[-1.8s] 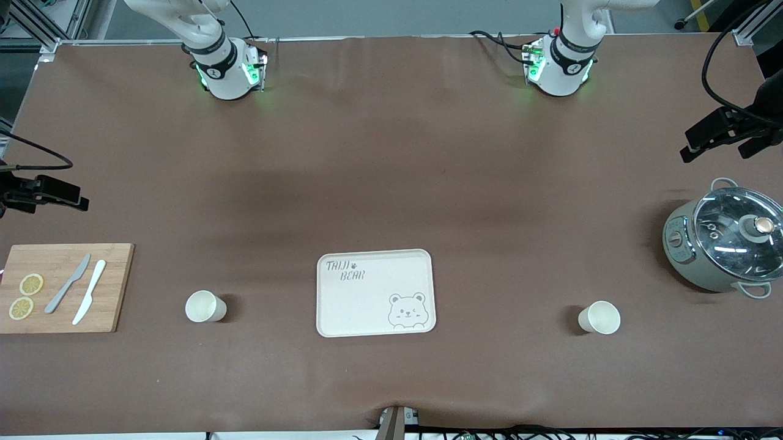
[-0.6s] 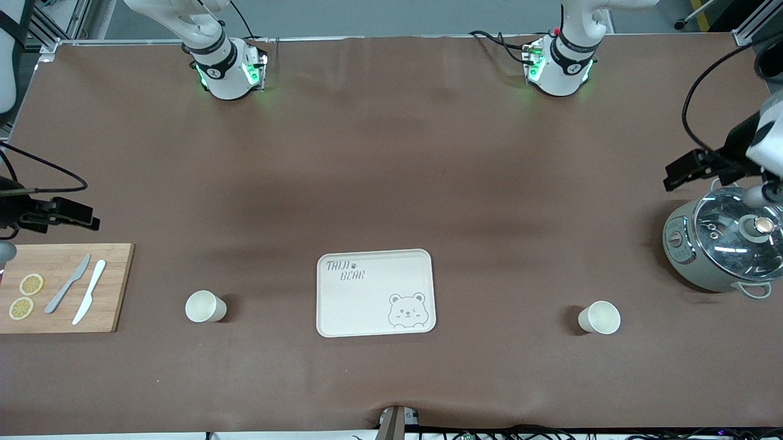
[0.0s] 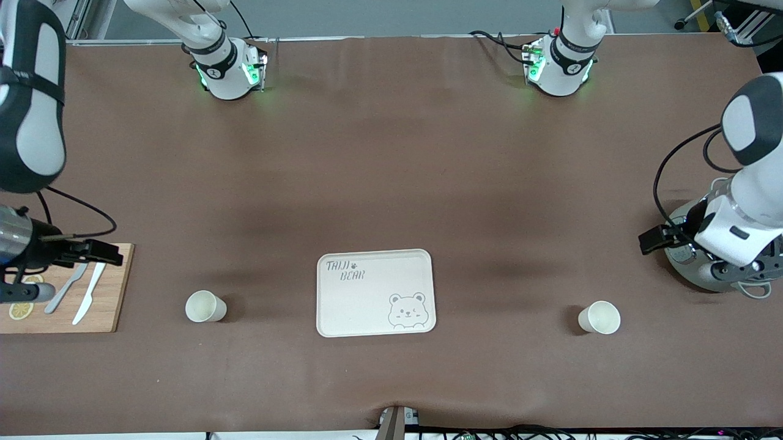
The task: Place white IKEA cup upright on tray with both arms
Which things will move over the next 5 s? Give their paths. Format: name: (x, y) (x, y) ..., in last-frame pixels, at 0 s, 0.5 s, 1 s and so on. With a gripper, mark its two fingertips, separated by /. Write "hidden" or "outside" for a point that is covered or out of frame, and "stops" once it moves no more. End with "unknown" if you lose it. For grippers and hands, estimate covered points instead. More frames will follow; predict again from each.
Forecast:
white cup: (599, 318) (599, 318) (599, 318) (599, 318) (599, 318) (599, 320) (599, 323) (596, 324) (574, 320) (552, 316) (516, 307)
robot's left gripper: (644, 251)/(691, 246) (650, 279)/(694, 274) (634, 307)/(675, 303) (614, 320)/(652, 317) (603, 320)/(639, 317) (606, 321)/(629, 319) (615, 323)/(616, 323) (611, 328)/(612, 328) (598, 323)/(600, 322) (565, 315)/(566, 314) (527, 306)/(529, 305)
robot's right gripper: (76, 264)/(121, 261) (108, 285)/(147, 284) (126, 302)/(163, 301) (142, 308)/(177, 307) (160, 309)/(194, 307) (169, 308)/(202, 306) (177, 309)/(209, 306) (179, 309)/(210, 307) (192, 309)/(202, 308) (197, 309)/(198, 309) (203, 311)/(204, 311)

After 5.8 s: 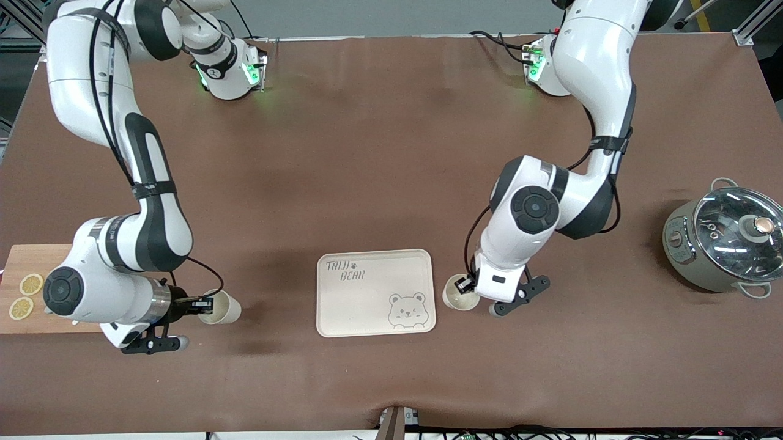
white cup: (220, 308) (262, 299) (304, 291) (335, 292) (350, 293) (354, 295) stops
white cup: (461, 292) (443, 291) (424, 290) (417, 288) stops
robot's left gripper: (471, 287)/(472, 287) (449, 285)/(450, 284) (436, 285)/(437, 285) (425, 285)/(427, 284) (418, 286)/(430, 281) (409, 291)/(440, 280) (439, 306)/(472, 289) (482, 307)/(518, 291) (548, 301)/(588, 288) (605, 283)/(649, 275) (655, 249)/(703, 244)
robot's right gripper: (209, 310)/(211, 310) (244, 306)/(246, 306) (294, 290)/(296, 290) (329, 288)/(331, 288) (341, 291)/(342, 292) (347, 291)/(349, 291) (341, 291)/(353, 294) (325, 290)/(358, 297) (309, 268)/(345, 275) (250, 216)/(293, 224) (127, 207)/(174, 209)

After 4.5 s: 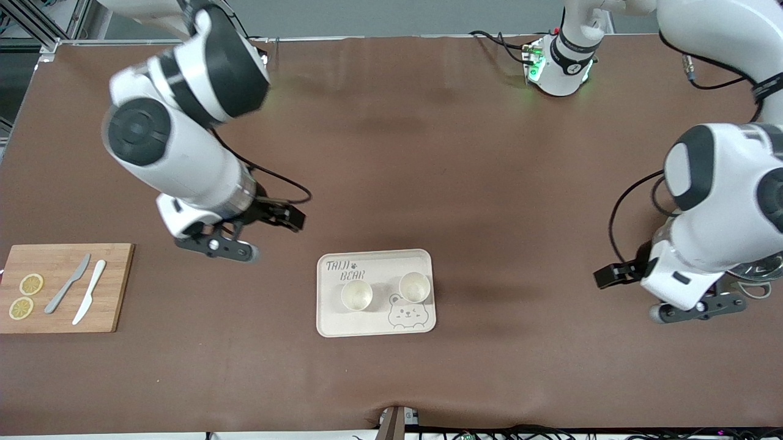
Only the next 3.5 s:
robot's left gripper: (602, 284)/(646, 276) (653, 251)/(702, 246) (680, 208)/(732, 205) (704, 177)/(758, 173) (705, 178)/(757, 175) (705, 179)/(760, 176) (698, 181)/(756, 179) (698, 181)/(756, 179)
robot's right gripper: (254, 218)/(296, 226) (133, 207)/(179, 209) (62, 211)/(108, 211) (52, 199)/(99, 201) (54, 197)/(101, 198) (55, 197)/(102, 197) (46, 170)/(94, 170) (48, 170)/(95, 170)

